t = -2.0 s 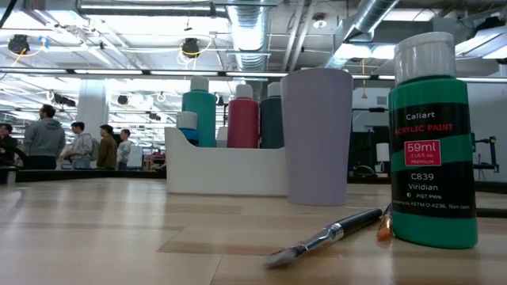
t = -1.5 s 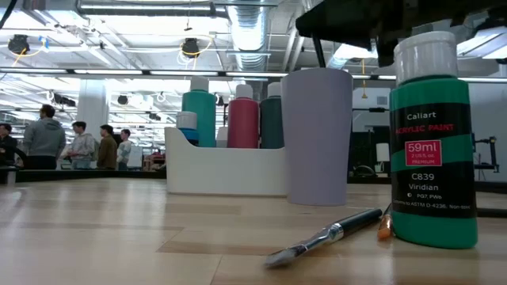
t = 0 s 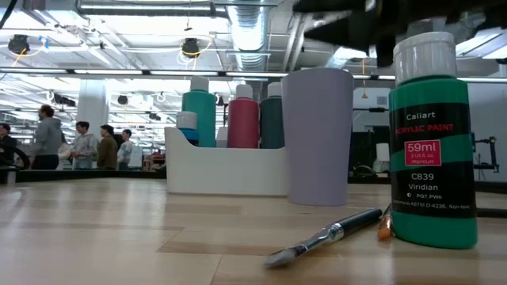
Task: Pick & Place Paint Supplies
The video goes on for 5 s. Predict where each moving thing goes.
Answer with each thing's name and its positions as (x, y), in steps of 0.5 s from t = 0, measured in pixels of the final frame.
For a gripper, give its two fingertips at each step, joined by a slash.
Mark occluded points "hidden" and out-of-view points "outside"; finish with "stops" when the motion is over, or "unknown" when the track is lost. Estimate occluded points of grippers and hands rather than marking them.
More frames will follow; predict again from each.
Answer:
green acrylic paint bottle: (432, 141) (432, 141) (432, 141) (432, 141) (432, 141) (432, 141) (415, 142) (390, 143) (379, 144) (367, 139) (356, 135)
wide flat black paintbrush: (326, 236) (326, 236) (326, 236) (326, 236) (326, 236) (326, 236) (324, 236) (314, 234) (288, 227) stops
paintbrush with orange bristles: (388, 219) (388, 219) (388, 219) (388, 219) (388, 219) (388, 219) (382, 219) (372, 217) (365, 216) stops
robot's right gripper: (293, 16)/(304, 39) outside outside outside outside outside (458, 159)/(461, 179) (399, 172)/(415, 190) (359, 167)/(384, 185) (348, 164)/(366, 176) (344, 157)/(359, 170)

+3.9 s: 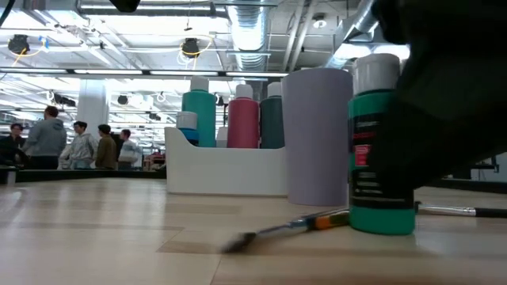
green acrylic paint bottle: (381, 145) (370, 140) (358, 136) (347, 131) (326, 120) (305, 108) (284, 97) (279, 101) (253, 79) (215, 101) (222, 110)
robot's left gripper: outside outside outside (229, 80)/(214, 23) (264, 48)/(298, 0) (277, 59)/(310, 26) (290, 58)/(305, 43) (290, 56)/(300, 45) (261, 39)/(271, 33) (219, 76)/(226, 73) (228, 103)/(236, 101)
robot's right gripper: (368, 170)/(393, 188) (350, 164)/(369, 177) (346, 159)/(360, 171) (326, 149)/(341, 164) (289, 115)/(306, 132) (276, 110)/(294, 126) (268, 110)/(286, 126) (261, 102)/(295, 133) (268, 89)/(303, 129) (270, 74)/(304, 117) (268, 69)/(302, 112)

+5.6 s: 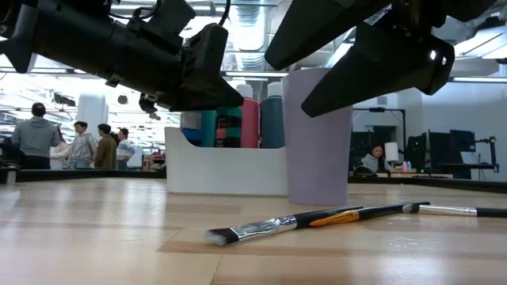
green acrylic paint bottle: (229, 121) (232, 121) (233, 124) (232, 131) (235, 141) (239, 149) stops
robot's left gripper: (231, 107)/(239, 105) (235, 110)/(242, 109) (237, 103)/(244, 101) (235, 112)/(243, 110) (238, 117)/(245, 115) (238, 121)/(250, 117) (237, 121)/(250, 116) (232, 113)/(250, 103) (215, 18)/outside outside (232, 120)/(206, 88)
robot's right gripper: (268, 70)/(301, 112) (267, 71)/(300, 112) (267, 71)/(299, 112) (267, 72)/(300, 112) (267, 72)/(300, 113) (267, 72)/(300, 113) (267, 72)/(300, 113) (268, 73)/(300, 113) (289, 79)/(314, 121) outside outside

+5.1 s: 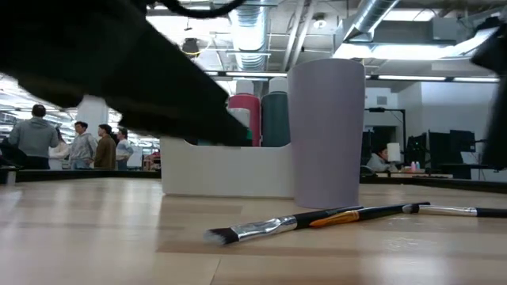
wide flat black paintbrush: (285, 224) (285, 224) (285, 224) (285, 224) (285, 225) (271, 222) (260, 218) (259, 217) (261, 216) (266, 213) (268, 211)
paintbrush with orange bristles: (369, 214) (369, 214) (369, 214) (369, 214) (369, 214) (370, 214) (371, 214) (371, 214) (371, 214) (390, 216) (434, 221)
black paintbrush with silver ferrule: (469, 211) (469, 211) (469, 211) (469, 211) (469, 211) (469, 211) (469, 211) (469, 211) (469, 211) (472, 212) (479, 214)
robot's left gripper: (240, 130)/(219, 102) (236, 195)/(230, 202) (241, 233)/(240, 245) (233, 270)/outside (216, 282)/outside outside (153, 141)/(134, 149) (165, 207)/(145, 221) (188, 204)/(178, 218) (197, 207)/(192, 219) (196, 218)/(196, 218)
robot's right gripper: outside/(486, 168) (486, 172)/(442, 165) (474, 172)/(434, 164) (483, 171)/(438, 164) (454, 168)/(422, 163) (460, 168)/(425, 163) (440, 157)/(408, 157) (382, 134)/(365, 144) (365, 133)/(353, 143) stops

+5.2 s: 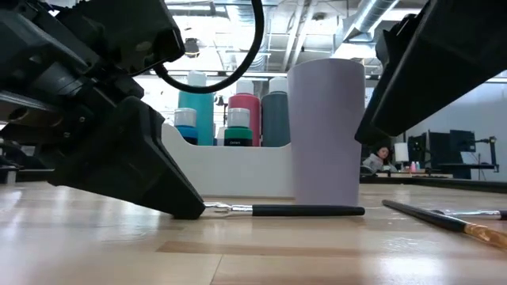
wide flat black paintbrush: (269, 210) (252, 173) (222, 55) hidden hidden hidden hidden hidden hidden hidden hidden
robot's left gripper: (195, 218)/(195, 218) (176, 173)/(176, 173) (141, 61)/(141, 61) outside outside outside outside outside outside outside outside
robot's right gripper: (373, 133)/(357, 143) (390, 125)/(365, 134) outside outside outside outside outside outside outside outside outside

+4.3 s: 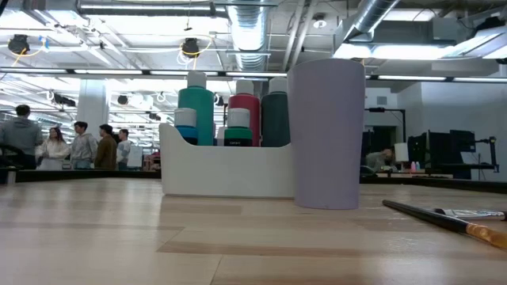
wide flat black paintbrush: hidden hidden hidden hidden hidden hidden hidden (323, 49) (329, 70) hidden hidden
robot's right gripper: outside outside outside outside outside outside outside (309, 37)/(311, 38) (309, 39)/(315, 44) (299, 5)/(316, 18) outside

